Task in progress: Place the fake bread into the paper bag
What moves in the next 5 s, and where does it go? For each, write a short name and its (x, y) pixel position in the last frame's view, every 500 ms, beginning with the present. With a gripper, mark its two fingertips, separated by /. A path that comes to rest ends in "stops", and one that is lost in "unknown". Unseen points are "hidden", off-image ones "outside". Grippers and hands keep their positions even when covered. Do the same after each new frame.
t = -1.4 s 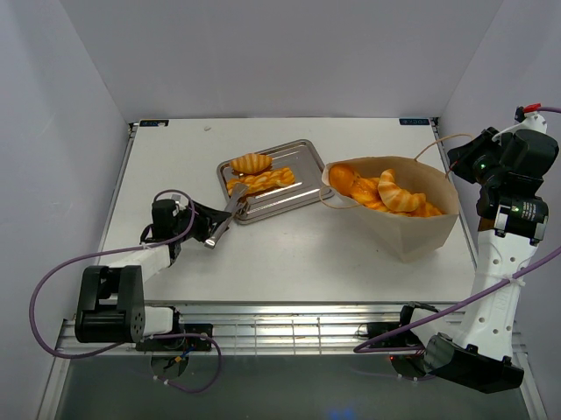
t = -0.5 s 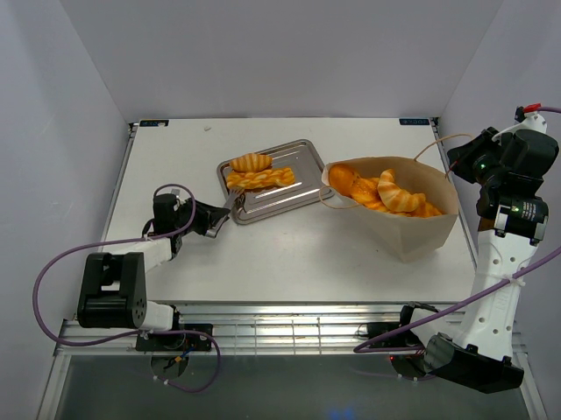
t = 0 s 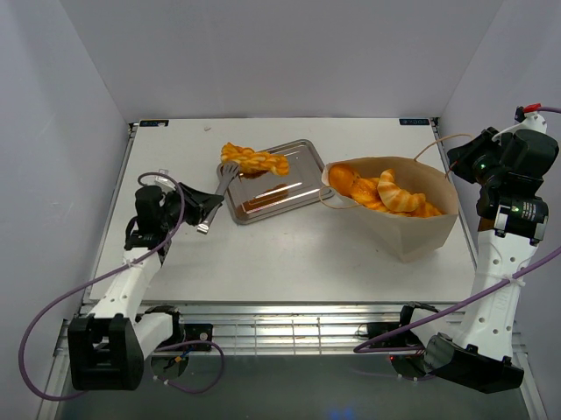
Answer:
long twisted bread: (255, 160) (301, 163) (348, 166) (389, 172) (406, 196) (409, 187) (420, 180) (424, 177) (431, 184) (432, 205) (421, 212)
metal tongs: (218, 198) (250, 199) (282, 200) (312, 204) (330, 221) (334, 216) (348, 216) (351, 211) (356, 214) (354, 228) (345, 230)
brown paper bag: (396, 205) (397, 206) (399, 207) (401, 209) (409, 211) (401, 213) (402, 213) (402, 213) (403, 212) (409, 211) (412, 212)
round orange bun: (344, 179) (345, 186) (345, 192) (349, 202) (362, 228) (345, 212) (346, 211) (346, 210) (347, 212) (361, 230) (366, 233)
pale striped croissant: (397, 193) (398, 196) (400, 200) (402, 204) (410, 213) (399, 211) (400, 212) (399, 211) (402, 212) (409, 216) (409, 217)
robot's left gripper: (221, 202)/(222, 197) (220, 173)/(222, 171) (264, 190)/(265, 189) (313, 214)/(316, 214) (332, 231)/(336, 232) (332, 226)/(336, 227) (348, 222)/(353, 225) (353, 226)/(358, 230) (338, 219)/(342, 226) (339, 230)/(342, 238) (332, 232)/(335, 240)

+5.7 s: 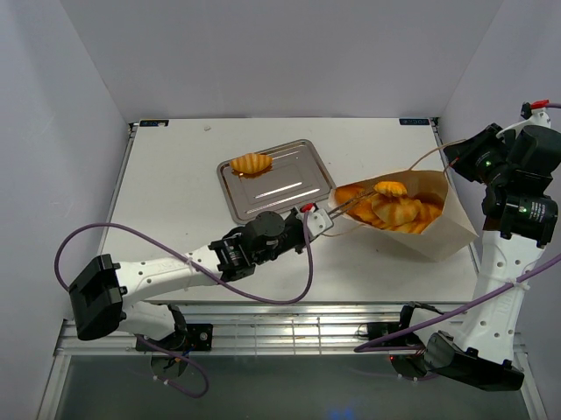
long twisted bread: (396, 198) (403, 204) (402, 202) (400, 197) (399, 196) (399, 197) (398, 196) (399, 198) (399, 196) (400, 188) (399, 180)
metal tongs: (335, 213) (340, 220) (338, 224) (324, 222) (301, 228) (280, 253) (280, 279) (282, 269) (284, 254) (292, 229) (312, 190)
brown paper bag: (408, 213) (415, 214) (415, 214) (415, 214) (415, 214) (415, 215) (415, 215) (415, 216) (415, 216) (409, 213) (396, 202)
round orange bun: (349, 197) (357, 211) (356, 207) (355, 199) (356, 199) (355, 200) (354, 199) (355, 202) (355, 198) (355, 184) (352, 157)
pale striped croissant: (395, 210) (403, 217) (401, 215) (396, 211) (395, 212) (395, 213) (395, 212) (396, 215) (395, 213) (391, 204) (386, 186)
robot's left gripper: (321, 219)/(324, 225) (327, 225)/(330, 232) (325, 228)/(330, 239) (318, 228)/(321, 233) (292, 211)/(296, 213) (275, 260)/(278, 261) (276, 287)/(282, 289) (278, 277)/(283, 277) (283, 266)/(286, 264) (288, 238)/(289, 237) (313, 189)/(314, 189)

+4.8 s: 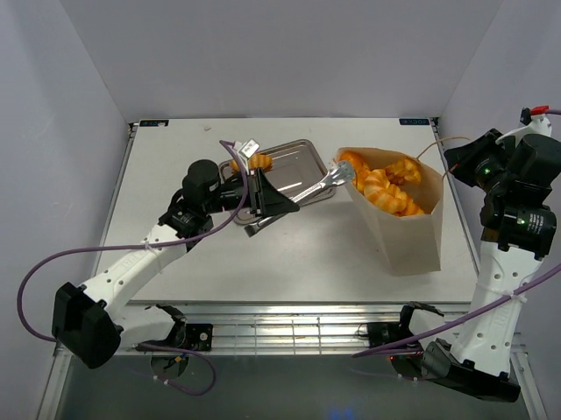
long twisted bread: (402, 178) (396, 183) (409, 202) hidden hidden hidden hidden hidden hidden hidden hidden
metal tongs: (300, 199) (324, 182) (337, 194) (338, 172) (331, 175) (327, 167) (327, 158) stops
metal tray: (276, 181) (276, 181) (276, 181) (276, 181) (268, 173) (261, 167) stops
brown paper bag: (396, 208) (396, 196) (403, 215) (390, 212) (350, 208) (343, 196) (345, 191) (345, 191) (346, 191) (349, 191) (350, 194)
round orange bun: (352, 165) (354, 154) (380, 211) (389, 189) (398, 170) (383, 153) (376, 148) stops
pale striped croissant: (384, 192) (389, 181) (402, 194) hidden hidden (388, 191) (389, 180) (390, 179) (390, 178) (393, 178) (396, 180)
robot's left gripper: (298, 207)/(299, 207) (321, 192)/(322, 192) (362, 198)/(362, 198) (323, 177)/(324, 177) (327, 182)/(327, 181) (321, 175)/(322, 175) (323, 165)/(324, 165) stops
robot's right gripper: (448, 151)/(448, 151) (441, 153)/(441, 153) (441, 169)/(442, 169) (442, 159)/(443, 160) (438, 167)/(440, 168) (425, 184)/(438, 192) (411, 223)/(436, 240) (421, 225)/(441, 243) (426, 205)/(442, 226) (424, 196)/(433, 214) (426, 199)/(426, 199)

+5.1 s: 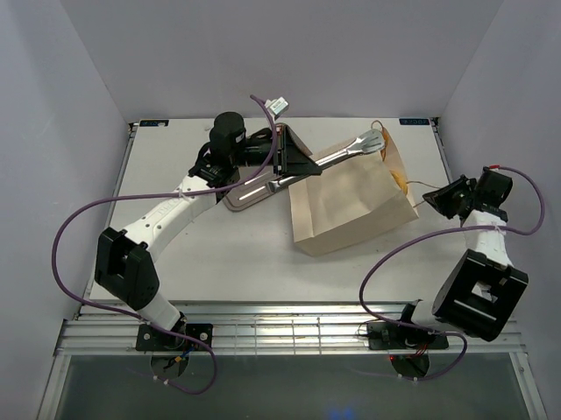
long twisted bread: hidden (370, 168) (364, 171) (364, 175) (370, 182) (379, 191) stops
metal tongs: (326, 162) (315, 172) (302, 182) (293, 194) (285, 209) (277, 225) (269, 230) (249, 220) (224, 201) (211, 189) (202, 181)
brown paper bag: (351, 194) (356, 188) (357, 189) (363, 192) (369, 196) (376, 200) stops
round orange bun: (380, 147) (347, 124) (334, 131) (330, 139) (328, 150) (326, 163) stops
pale striped croissant: (396, 181) (386, 167) (379, 171) (379, 175) (381, 177) stops
robot's left gripper: (321, 170)/(321, 170) (310, 181)/(310, 181) (300, 188)/(301, 188) (294, 198)/(296, 198) (279, 216)/(281, 217) (274, 231)/(277, 233) (266, 234)/(269, 237) (249, 233)/(254, 234) (236, 208)/(241, 206) (213, 189)/(218, 181) (202, 187)/(205, 177)
robot's right gripper: (425, 195)/(425, 195) (426, 163)/(426, 163) (424, 158)/(424, 158) (423, 157)/(423, 157) (430, 155)/(430, 155) (434, 155)/(434, 155) (435, 155)/(435, 155) (436, 155)/(436, 155) (434, 155)/(434, 155) stops

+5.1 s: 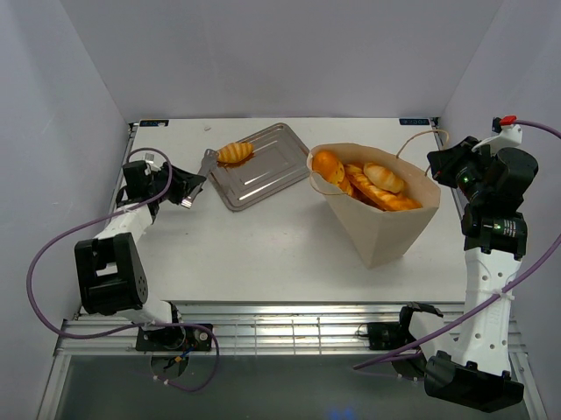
metal tongs: (201, 179) (203, 180) (204, 178) (206, 176) (209, 176) (208, 173) (204, 163) (209, 170) (216, 187) stops
robot's left gripper: (201, 188)/(205, 178) (204, 189)/(206, 179) (205, 186)/(207, 176) (205, 184)/(208, 173) (210, 182)/(212, 175) (211, 182)/(213, 176) (208, 170)/(209, 166) (212, 181)/(213, 178) (216, 195)/(218, 186) (219, 200)/(221, 189) (220, 195)/(221, 183)

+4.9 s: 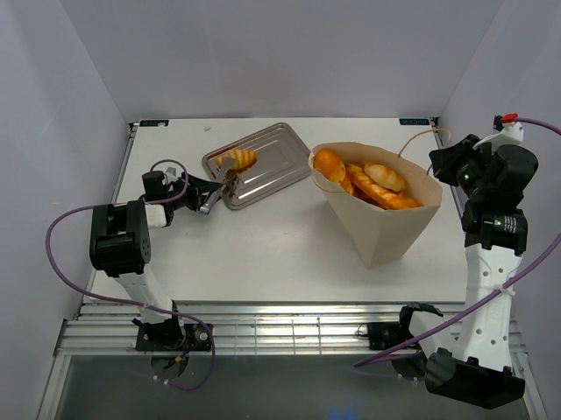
small ridged bread roll: (236, 158) (235, 157) (235, 156) (235, 155) (236, 149) stops
metal tongs: (218, 186) (218, 184) (218, 183) (217, 183) (217, 183) (218, 184) (217, 180) (216, 177) (212, 173) (211, 174) (212, 178)
robot's left gripper: (220, 196)/(221, 185) (221, 193)/(221, 181) (222, 190)/(222, 184) (221, 189)/(222, 183) (220, 185)/(220, 181) (221, 190)/(221, 186) (220, 186)/(221, 177) (221, 180)/(220, 164) (221, 179)/(220, 165) (222, 179)/(222, 174) (222, 196)/(223, 191)

